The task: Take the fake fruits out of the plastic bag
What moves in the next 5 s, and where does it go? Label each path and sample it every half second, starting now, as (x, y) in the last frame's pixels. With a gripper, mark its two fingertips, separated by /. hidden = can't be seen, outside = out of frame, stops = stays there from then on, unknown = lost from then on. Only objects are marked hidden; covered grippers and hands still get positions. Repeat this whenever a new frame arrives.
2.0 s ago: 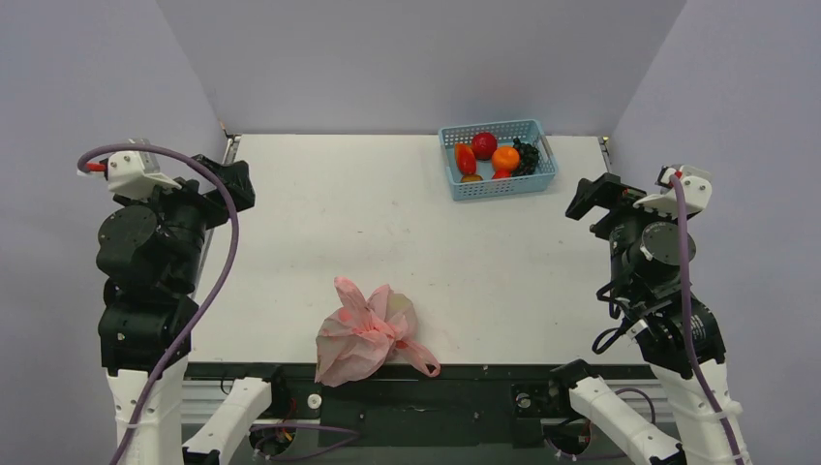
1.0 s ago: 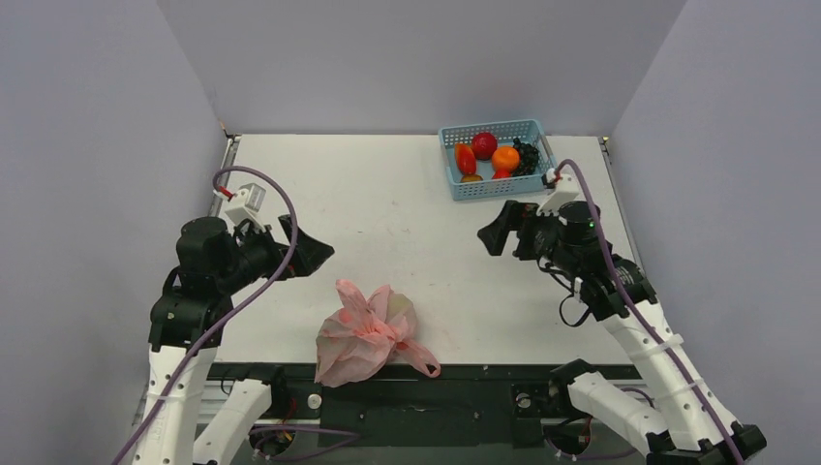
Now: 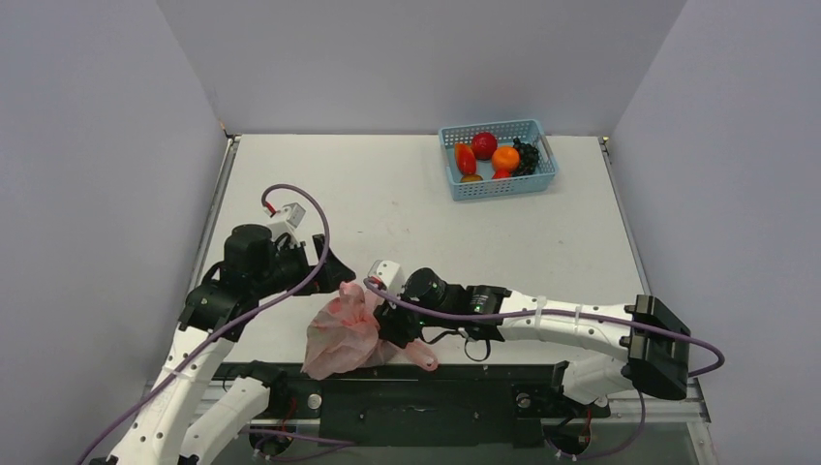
pink plastic bag: (357, 333) (349, 316) (346, 301) (346, 298) (347, 291) (353, 285) (363, 284) stops
robot's left gripper: (327, 277)/(353, 274) (288, 262)/(321, 257) (312, 296)/(337, 295) (327, 294)/(346, 294) (344, 283)/(344, 283) (337, 277)/(337, 277) (329, 273)/(329, 273) stops
robot's right gripper: (380, 333)/(386, 322) (370, 308)/(370, 308) (357, 291)/(357, 291) (350, 289)/(350, 289) (357, 286)/(357, 286) (360, 285)/(360, 285) (394, 288)/(394, 288) (405, 296)/(412, 292) (371, 316)/(389, 293) (366, 305)/(377, 288) (376, 287)/(376, 287)

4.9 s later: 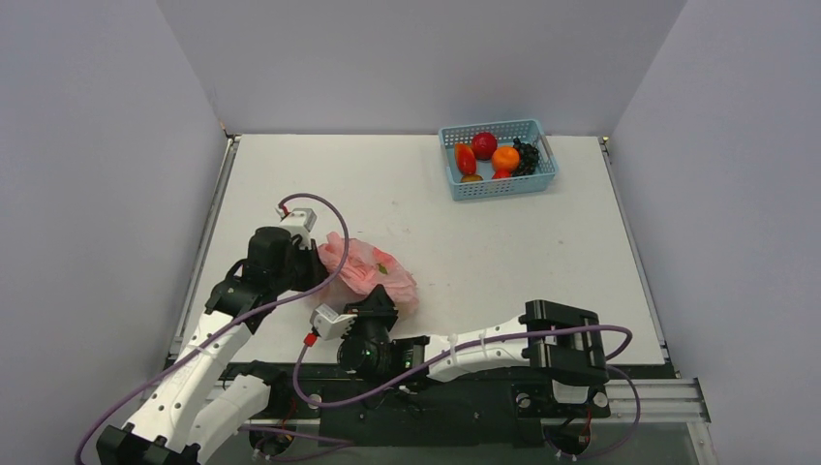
pink plastic bag: (364, 281) (367, 279) (372, 276) (377, 272) (377, 273) (373, 275) (374, 273) (375, 271) (375, 272) (377, 268) (367, 272)
robot's left gripper: (327, 271)/(327, 271) (325, 269)/(325, 269) (328, 270)/(328, 270) (327, 267)/(327, 267) (327, 268)/(330, 268) (306, 244)/(326, 252) (351, 256)/(368, 293) (381, 254)/(382, 287) (390, 269)/(390, 273) (371, 251)/(371, 251) (298, 258)/(298, 258)
robot's right gripper: (377, 287)/(377, 287) (378, 280)/(378, 280) (395, 265)/(395, 265) (431, 259)/(431, 259) (432, 258)/(432, 258) (426, 253)/(426, 253) stops

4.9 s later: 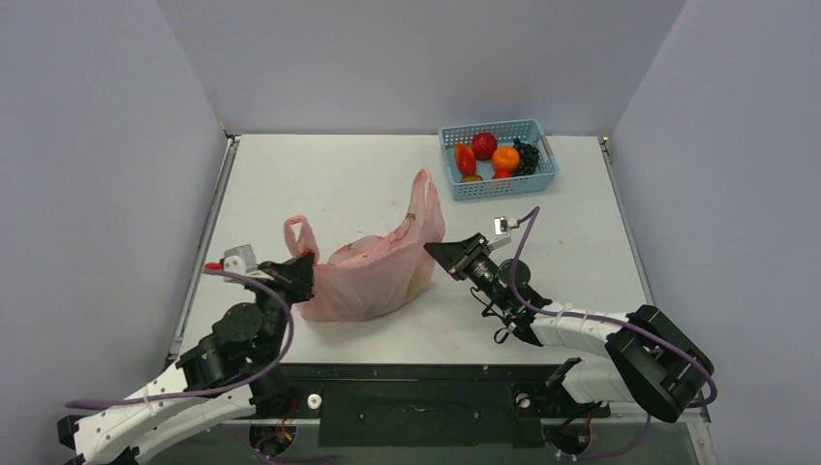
robot's left gripper: (310, 253)/(310, 253) (295, 262)/(295, 262) (297, 262)/(297, 262) (290, 262)/(290, 262) (286, 266)/(286, 266) (229, 265)/(231, 264) (268, 233)/(277, 241) (311, 238)/(344, 249) (316, 189)/(341, 193) (353, 242)/(366, 247) (374, 259)/(380, 263)
robot's right gripper: (426, 245)/(426, 245) (419, 257)/(424, 260) (407, 218)/(439, 209) (413, 218)/(413, 218) (425, 205)/(425, 205) (407, 202)/(407, 202) (390, 213)/(390, 213) stops

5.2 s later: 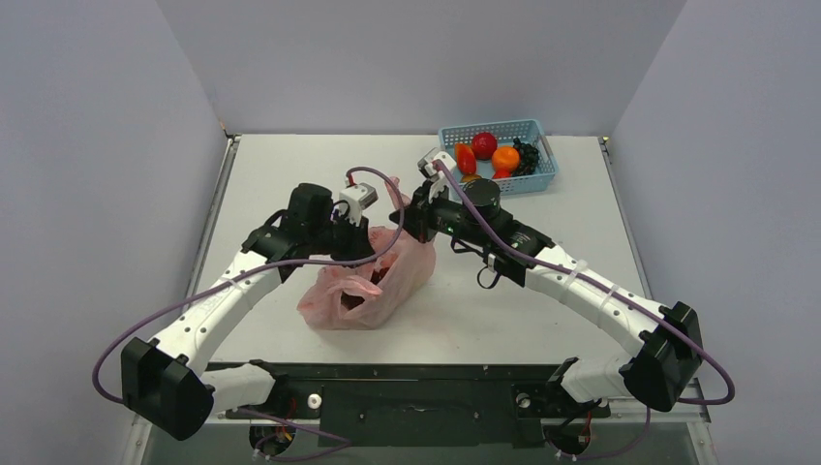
pink plastic bag: (371, 276) (371, 275) (371, 275) (370, 272) (367, 263) (356, 268) (359, 270) (360, 271) (364, 272) stops
green round fruit: hidden hidden (404, 271) hidden (393, 249) (383, 246) (366, 248) (367, 250) (371, 248) hidden hidden
robot's left gripper: (376, 256)/(376, 256) (379, 249)/(379, 249) (381, 249)/(381, 249) (382, 251)/(382, 251) (339, 229)/(339, 229) (293, 217)/(293, 217) (270, 228)/(270, 228) (267, 230)/(269, 229) (292, 225)/(305, 223) (373, 230)/(396, 238) (353, 208)/(386, 215)
robot's right gripper: (390, 215)/(390, 215) (408, 223)/(438, 225) (411, 267)/(440, 280) (386, 285)/(406, 294) (404, 261)/(404, 261) (413, 254)/(413, 254) (436, 260)/(436, 260) (443, 261)/(443, 261) (430, 262)/(451, 261) (442, 251)/(468, 246) (441, 245)/(467, 238)

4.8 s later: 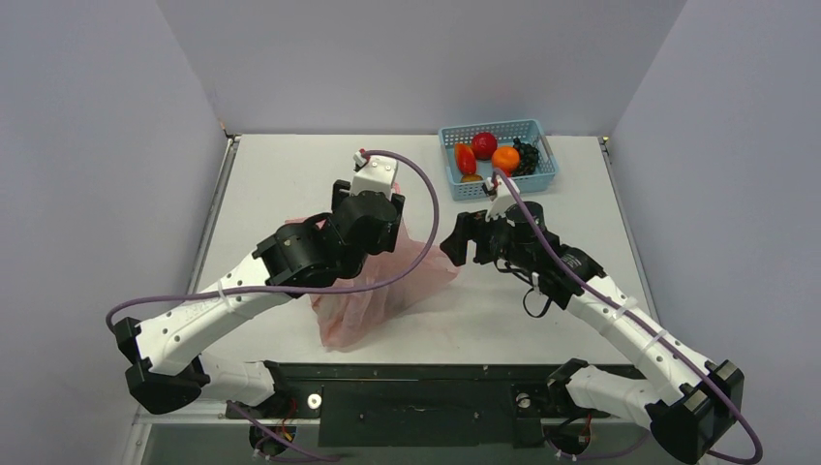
pink plastic bag: (369, 275) (369, 275) (374, 281) (372, 280) (372, 274) (381, 267) (389, 263) stops
robot's left gripper: (359, 213)/(385, 220) (356, 203)/(385, 207) (389, 259)/(389, 259) (391, 284)/(391, 284) (387, 297)/(387, 297) (386, 314)/(386, 314) (383, 326)/(383, 326) (382, 329)/(382, 329) (382, 324)/(384, 330) (336, 283)/(353, 287) (344, 310)/(366, 303)
robot's right gripper: (442, 245)/(468, 238) (437, 245)/(463, 237) (424, 254)/(447, 243) (393, 274)/(414, 257) (392, 249)/(413, 234) (404, 171)/(404, 171) (392, 183)/(403, 177) (435, 192)/(471, 186) (395, 338)/(403, 311) (397, 348)/(397, 348) (397, 337)/(397, 337)

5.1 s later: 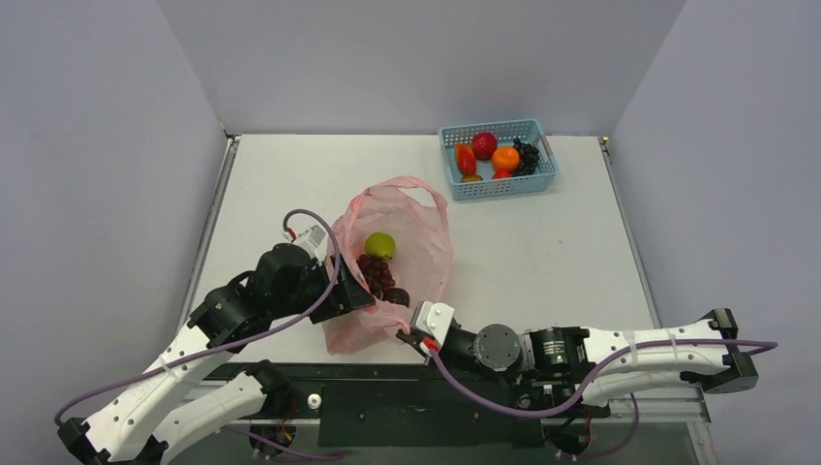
pink plastic bag: (387, 265) (387, 263) (390, 272) (386, 280) (389, 289) (389, 300) stops
green round fruit: (378, 247) (380, 247) (381, 248) (381, 248) (390, 254) hidden hidden hidden hidden (398, 261) (393, 257)
dark red grape bunch: (375, 275) (376, 275) (376, 275) (376, 277) (378, 287) (377, 295) hidden hidden hidden (387, 290) (384, 288)
dark brown round fruit: (396, 299) (396, 298) (397, 297) (398, 299) (396, 299) (394, 304) (393, 306) (391, 306) (395, 302) (404, 295) (421, 289)
robot's left gripper: (352, 308)/(371, 301) (380, 285)/(380, 285) (369, 298)/(369, 298) (368, 310)/(368, 310) (369, 326)/(369, 326) (356, 337)/(356, 337) (365, 338)/(365, 338) (366, 338)/(366, 338) (367, 341)/(367, 341) (368, 339)/(368, 339) (368, 333)/(368, 333)
robot's right gripper: (396, 336)/(396, 336) (385, 372)/(385, 372) (393, 408)/(403, 364) (395, 297)/(414, 279) (385, 290)/(404, 278) (391, 305)/(409, 292) (388, 318)/(407, 302) (385, 318)/(404, 301) (382, 307)/(399, 293) (391, 301)/(406, 286) (415, 308)/(429, 291)

